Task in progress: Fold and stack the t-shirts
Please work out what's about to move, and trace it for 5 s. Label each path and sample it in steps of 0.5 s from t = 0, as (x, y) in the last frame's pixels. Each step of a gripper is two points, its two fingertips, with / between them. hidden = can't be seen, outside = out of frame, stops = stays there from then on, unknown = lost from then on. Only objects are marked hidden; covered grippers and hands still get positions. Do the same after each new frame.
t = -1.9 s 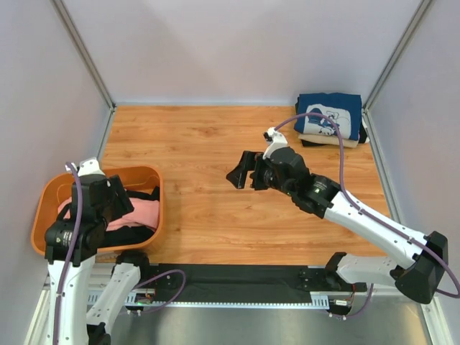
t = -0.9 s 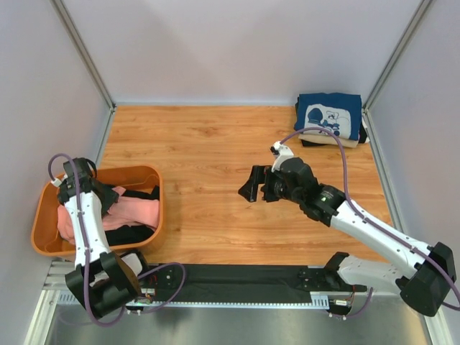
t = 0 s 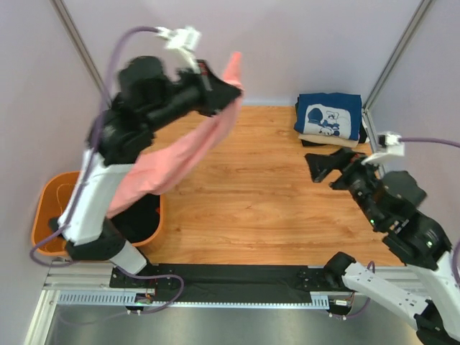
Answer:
pink t-shirt: (171, 158) (194, 205) (195, 208) (195, 208) (202, 206) (215, 202) (227, 198) (238, 197) (245, 199) (264, 201) (267, 201)
robot's left gripper: (241, 91)/(241, 91) (273, 178)/(296, 186) (193, 158)/(219, 162) (161, 170)/(188, 173) (154, 176)/(181, 178) (139, 164)/(168, 166) (157, 158)/(185, 160) (148, 169)/(175, 170) (181, 169)/(204, 170) (189, 169)/(211, 169) (195, 180)/(211, 179)
robot's right gripper: (306, 153)/(332, 157) (312, 181)/(337, 189) (268, 187)/(290, 195) (257, 182)/(276, 187) (260, 179)/(260, 179) (300, 138)/(300, 138) (365, 170)/(365, 170) (378, 169)/(378, 169) (367, 172)/(367, 172) (372, 166)/(372, 166) (359, 165)/(359, 165)

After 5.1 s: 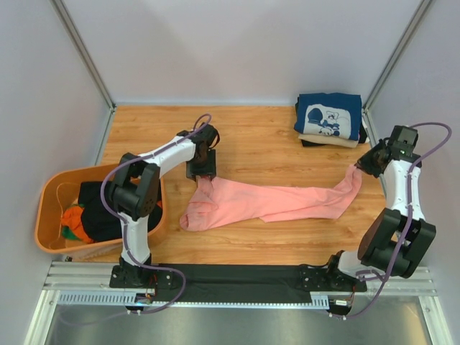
pink t-shirt: (267, 201) (263, 168) (259, 149) (262, 184) (262, 184) (262, 184) (262, 184) (263, 175) (264, 165) (258, 175) (251, 186)
robot's left gripper: (197, 180)/(211, 179) (205, 144)/(205, 144) (164, 153)/(182, 152) (177, 181)/(194, 177) (207, 175)/(221, 175) (222, 174)/(233, 174) (230, 171)/(233, 171) (227, 158)/(227, 158) (171, 117)/(171, 117) (100, 98)/(100, 98) (179, 70)/(179, 70)
robot's right gripper: (358, 165)/(358, 165) (358, 159)/(358, 159) (378, 164)/(378, 164) (372, 178)/(372, 178) (358, 172)/(358, 172) (354, 169)/(354, 169) (353, 169)/(354, 169) (357, 160)/(357, 160) (405, 127)/(405, 127) outside (381, 113)/(381, 113)

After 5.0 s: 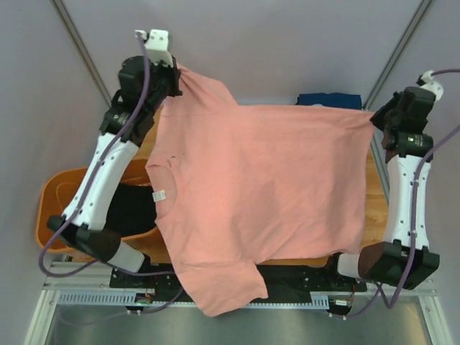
pink t-shirt: (250, 187) (260, 208) stops
orange laundry basket with clothes: (102, 210) (106, 205) (106, 205) (109, 200) (123, 168) (143, 128) (145, 127) (147, 125) (142, 110) (140, 106) (140, 106)
robot's left gripper: (179, 70)/(179, 70) (196, 128)/(205, 128) (151, 125)/(165, 124) (127, 187)/(133, 185) (142, 152)/(143, 152) (174, 112)/(179, 113) (122, 85)/(136, 83) (162, 187)/(167, 184) (126, 150)/(130, 147) (136, 162)/(149, 153) (180, 238)/(199, 239)
robot's right gripper: (380, 113)/(381, 113) (339, 133)/(356, 145) (325, 134)/(343, 144) (311, 158)/(328, 167) (309, 158)/(327, 167) (306, 158)/(323, 167) (296, 150)/(312, 158) (304, 154)/(321, 161) (305, 162)/(323, 169) (310, 166)/(332, 176) (317, 195)/(336, 212)

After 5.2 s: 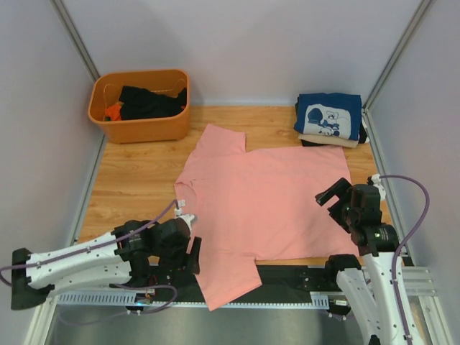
pink t-shirt: (260, 208) (260, 208) (261, 207) (264, 200) (261, 189) (257, 184) stops
robot's left gripper: (180, 266)/(199, 270) (194, 285)/(214, 293) (217, 299)/(218, 299) (201, 227)/(201, 227) (189, 214)/(189, 214) (189, 193)/(189, 193) (190, 196)/(190, 196) (190, 198)/(190, 198) (190, 197)/(190, 197) (192, 220)/(192, 220) (191, 201)/(191, 201)
robot's right gripper: (318, 196)/(336, 214) (318, 199)/(337, 218) (320, 199)/(339, 218) (320, 200)/(339, 220) (308, 197)/(326, 214) (300, 147)/(319, 160) (323, 203)/(337, 224) (329, 213)/(332, 218) (340, 207)/(340, 207) (355, 210)/(356, 210) (348, 193)/(348, 193)

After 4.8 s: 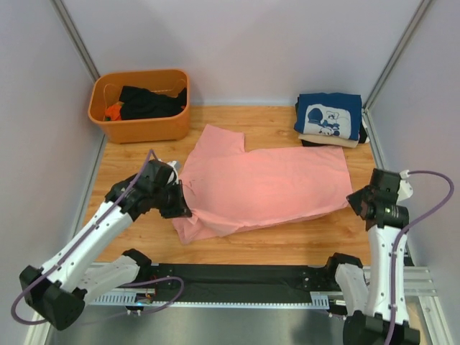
pink t-shirt: (256, 185) (259, 183) (259, 183) (259, 183) (257, 182) (248, 185) (246, 204) (247, 212) stops
robot's left gripper: (191, 214)/(191, 214) (193, 185)/(193, 185) (175, 197)/(190, 191) (174, 235)/(191, 226) (181, 212)/(181, 212) (164, 206)/(164, 206) (155, 231)/(164, 225) (152, 207)/(163, 202) (180, 147)/(191, 145) (199, 141)/(211, 141) (191, 151)/(204, 152)
robot's right gripper: (351, 200)/(352, 201) (340, 181)/(340, 181) (334, 169)/(350, 189) (336, 198)/(348, 218) (337, 203)/(337, 203) (339, 205)/(339, 205) (332, 208)/(340, 226) (339, 185)/(350, 209) (316, 169)/(331, 187) (308, 167)/(322, 183) (308, 167)/(323, 182)

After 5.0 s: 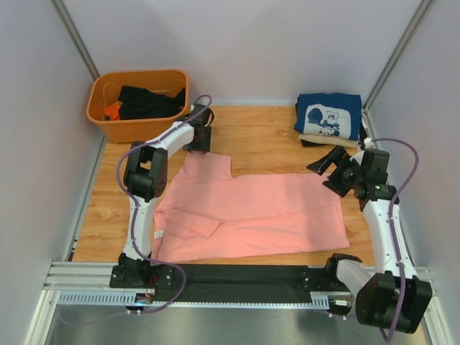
pink t-shirt: (247, 212) (247, 212) (247, 213) (247, 213) (247, 214) (248, 216) (251, 225) (250, 230) (249, 230) (250, 226) (251, 215)
robot's left gripper: (191, 151)/(204, 152) (202, 153)/(202, 153) (203, 159)/(203, 159) (203, 163)/(203, 163) (202, 165)/(202, 165) (194, 174)/(194, 174) (184, 205)/(184, 205) (178, 233)/(186, 233) (176, 232)/(191, 230) (192, 216)/(203, 214) (240, 139)/(253, 138)
robot's right gripper: (308, 166)/(323, 182) (311, 171)/(327, 187) (325, 170)/(339, 184) (330, 170)/(337, 176) (331, 174)/(331, 174) (338, 171)/(339, 171) (343, 180)/(343, 181) (339, 189)/(352, 204) (307, 184)/(323, 197) (275, 218)/(292, 226) (226, 266)/(245, 259)

